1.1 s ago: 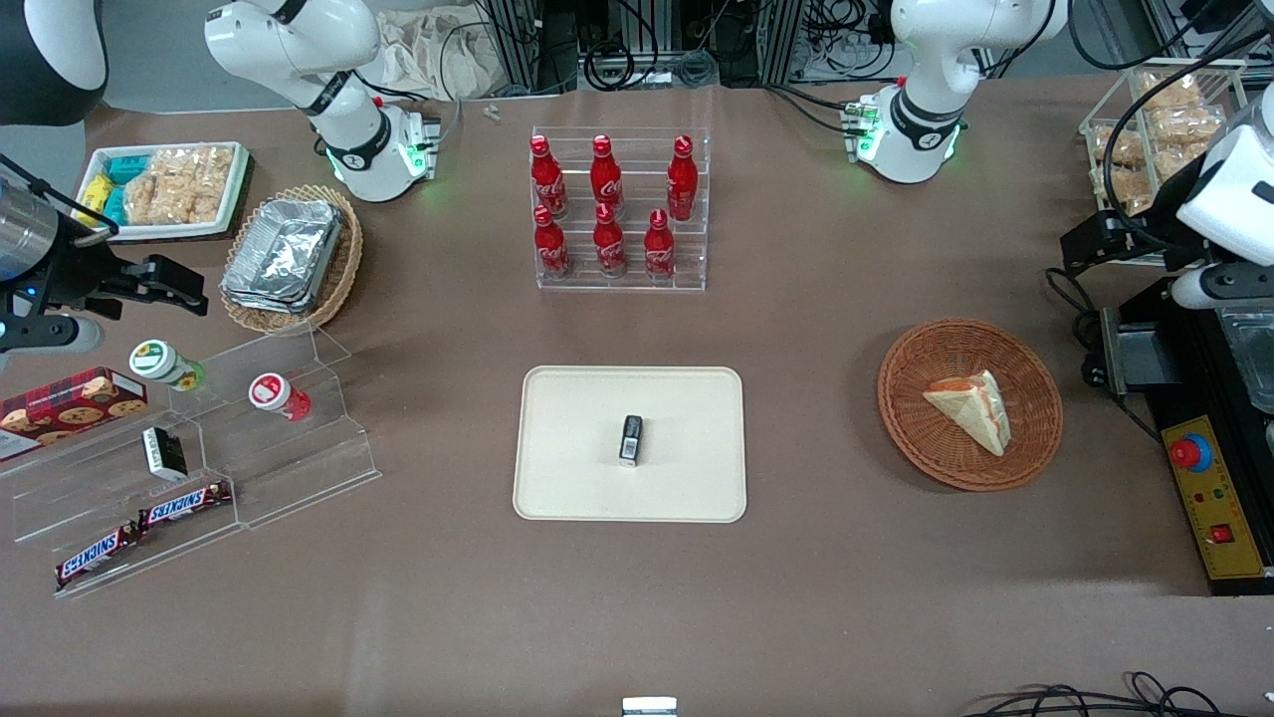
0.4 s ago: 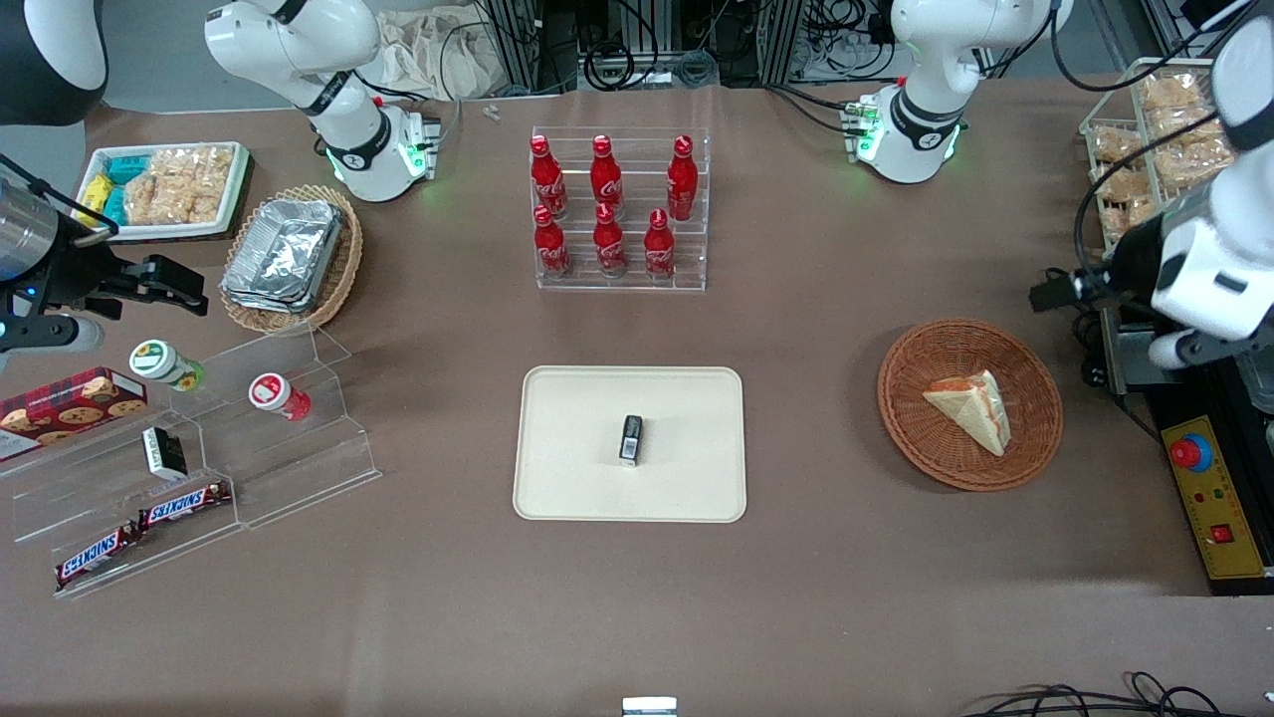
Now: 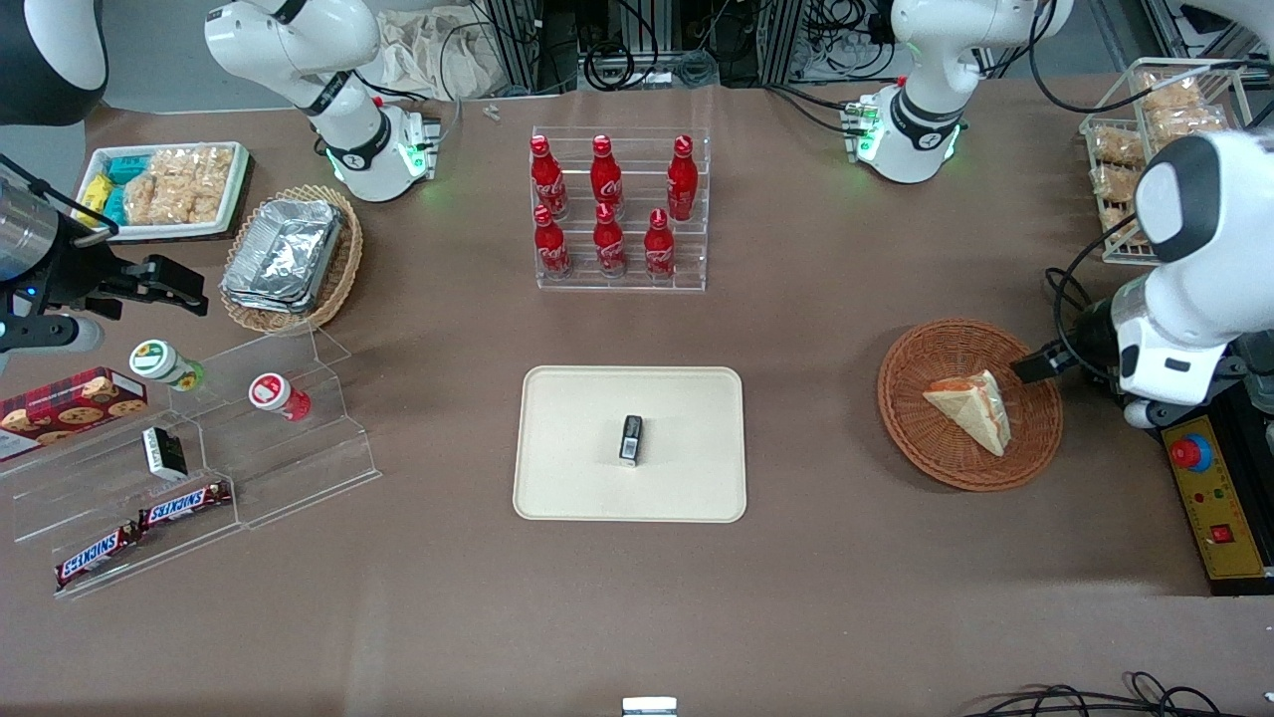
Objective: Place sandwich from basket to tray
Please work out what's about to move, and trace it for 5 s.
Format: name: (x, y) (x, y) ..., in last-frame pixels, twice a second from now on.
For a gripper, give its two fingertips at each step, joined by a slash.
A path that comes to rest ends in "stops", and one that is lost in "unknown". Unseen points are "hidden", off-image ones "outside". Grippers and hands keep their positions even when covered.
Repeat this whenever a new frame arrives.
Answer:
triangular sandwich: (973, 408) (973, 408) (973, 408) (954, 400) (846, 399) (746, 421) (727, 435) (711, 448) stops
gripper: (1023, 378)/(1076, 346) (979, 424)/(1017, 389) (962, 420)/(984, 396) (968, 398)/(982, 386) (822, 381)/(834, 377) (713, 427)/(724, 426) (691, 439)/(734, 442) (710, 430)/(772, 430) (841, 403)/(912, 402) (1032, 315)/(1115, 317) (1047, 275)/(1135, 279)

